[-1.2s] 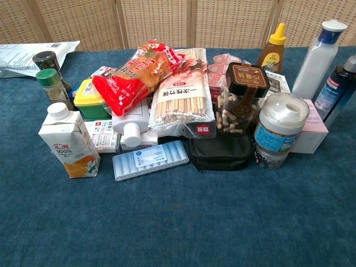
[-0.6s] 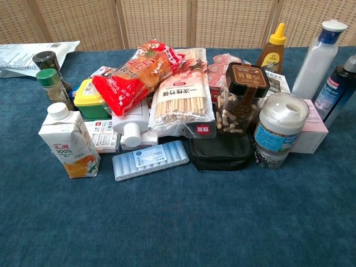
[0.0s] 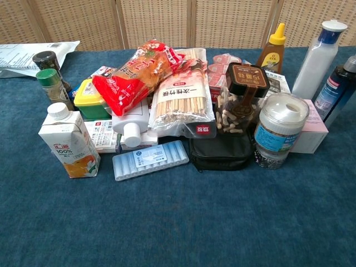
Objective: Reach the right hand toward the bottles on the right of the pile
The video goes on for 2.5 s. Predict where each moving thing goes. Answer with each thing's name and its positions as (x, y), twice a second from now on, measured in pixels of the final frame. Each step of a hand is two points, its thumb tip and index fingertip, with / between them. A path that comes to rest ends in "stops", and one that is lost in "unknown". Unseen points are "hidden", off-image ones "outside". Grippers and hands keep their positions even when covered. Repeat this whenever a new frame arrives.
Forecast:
dark blue spray bottle: (336, 93) (336, 93) (336, 92) (337, 88) (339, 83) (340, 26)
white bottle with blue neck: (315, 65) (315, 65) (310, 64) (305, 63) stops
right robot hand: outside (343, 115)/(338, 72) (329, 117)/(322, 73) (327, 109)/(321, 74) (333, 95)/(329, 77) outside

